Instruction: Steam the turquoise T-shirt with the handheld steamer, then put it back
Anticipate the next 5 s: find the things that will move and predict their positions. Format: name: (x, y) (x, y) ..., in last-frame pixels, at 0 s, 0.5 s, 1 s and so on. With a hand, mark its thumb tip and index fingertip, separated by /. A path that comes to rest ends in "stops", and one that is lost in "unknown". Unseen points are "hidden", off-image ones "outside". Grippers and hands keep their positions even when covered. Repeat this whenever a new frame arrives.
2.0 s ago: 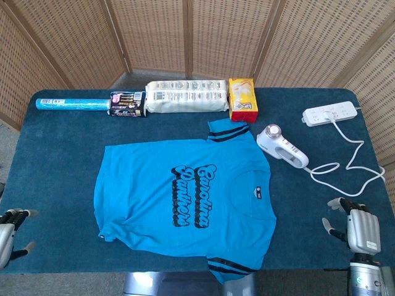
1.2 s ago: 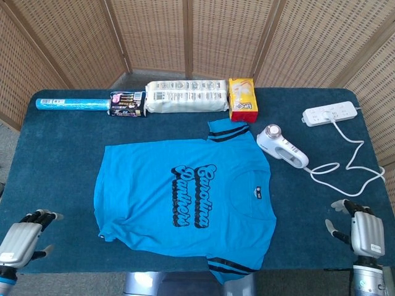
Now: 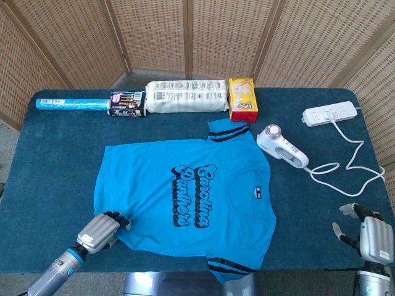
left robot hand: (117, 238)/(128, 228) (119, 235)/(126, 231) (119, 224)/(125, 221) (122, 218)/(128, 214) (126, 219)/(132, 215) (126, 221)/(132, 216) (126, 222)/(132, 217) (125, 220)/(131, 215) (125, 220)/(131, 216) (124, 220)/(130, 216) (121, 221)/(126, 216)
right robot hand: (334, 223)/(340, 209) (333, 222)/(340, 208) (326, 213)/(332, 198) (310, 188)/(316, 167) (295, 171)/(302, 144) (289, 164)/(296, 136) (286, 161)/(294, 133) (288, 160)/(294, 133) (294, 159)/(300, 134) (292, 157)/(297, 136) (287, 153)/(292, 136)

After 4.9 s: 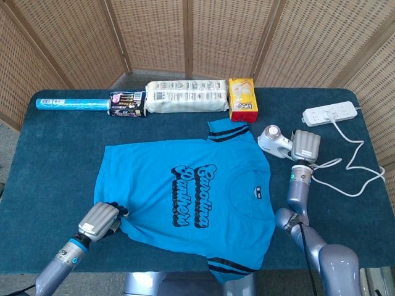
white handheld steamer: (281, 145) (281, 144) (280, 142) (280, 142) (273, 151) (253, 164) (234, 172) (231, 170) (222, 170) (212, 173) (214, 181)
right robot hand: (287, 154)/(293, 136) (285, 152)/(290, 135) (285, 150)/(291, 134) (288, 150)/(292, 134) (283, 161)/(287, 144) (263, 173)/(266, 156) (244, 179)/(246, 162) (239, 178)/(241, 162) (230, 178)/(232, 162) (221, 180)/(222, 163) (223, 187)/(223, 170)

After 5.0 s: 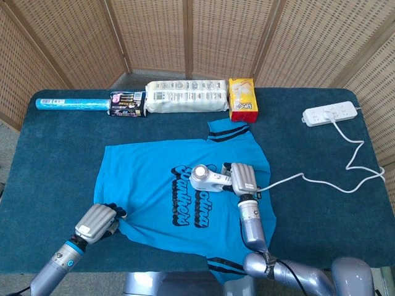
white handheld steamer: (214, 181) (220, 181) (219, 179) (210, 180) (219, 178) (227, 176) (214, 178) (208, 186) (213, 197) (215, 197) (218, 191)
right robot hand: (223, 187)/(223, 170) (229, 190)/(230, 172) (228, 186)/(229, 168) (219, 187)/(219, 169) (228, 186)/(229, 168) (237, 184)/(238, 167) (224, 184)/(225, 167) (218, 192)/(218, 174) (224, 202)/(223, 184) (226, 200)/(226, 182) (228, 190)/(229, 173)

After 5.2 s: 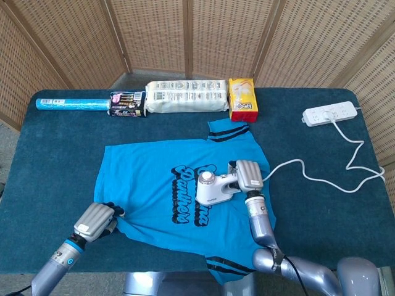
white handheld steamer: (219, 187) (223, 182) (223, 186) (226, 180) (230, 175) (230, 184) (231, 190) (234, 176) (235, 175) (234, 183) (234, 193)
right robot hand: (229, 185)/(230, 168) (235, 183)/(236, 165) (234, 189)/(235, 171) (237, 181)/(238, 164) (240, 179)/(242, 162) (241, 188)/(242, 171) (243, 194)/(243, 176) (245, 180)/(247, 162) (246, 179)/(248, 162) (244, 189)/(246, 172) (245, 197)/(246, 180)

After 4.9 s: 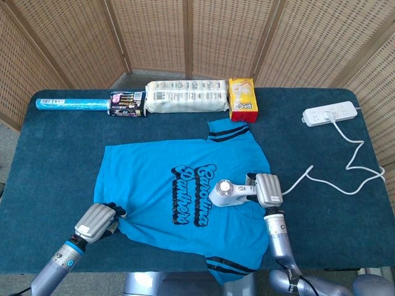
white handheld steamer: (235, 193) (230, 194) (212, 202) (214, 201) (221, 198) (209, 199) (215, 198) (229, 193) (212, 197) (219, 195) (243, 186)
right robot hand: (246, 197)/(248, 179) (241, 198)/(242, 180) (223, 203)/(223, 186) (227, 205)/(225, 187) (233, 203)/(232, 186) (222, 203)/(220, 186) (227, 202)/(226, 185) (240, 200)/(239, 184) (223, 201)/(222, 185) (231, 200)/(229, 184) (253, 191)/(253, 175)

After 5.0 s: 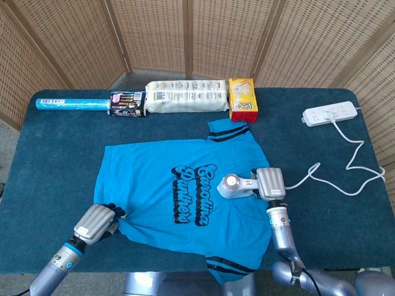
white handheld steamer: (243, 186) (264, 160) (271, 146) (271, 141) (270, 143) (270, 144) (273, 147) stops
left robot hand: (118, 222)/(125, 217) (118, 223)/(125, 218) (118, 224)/(124, 219) (118, 225)/(124, 221) (116, 225)/(122, 220) (115, 224)/(121, 219) (116, 224)/(122, 219) (117, 223)/(123, 218) (117, 223)/(123, 218) (117, 224)/(123, 218) (115, 228)/(120, 224)
right robot hand: (253, 191)/(253, 175) (274, 166)/(278, 150) (279, 153)/(285, 137) (279, 149)/(285, 132) (278, 150)/(286, 127) (278, 150)/(290, 116) (281, 154)/(293, 119) (282, 153)/(294, 116) (284, 154)/(296, 117) (285, 158)/(296, 119) (276, 160)/(286, 123)

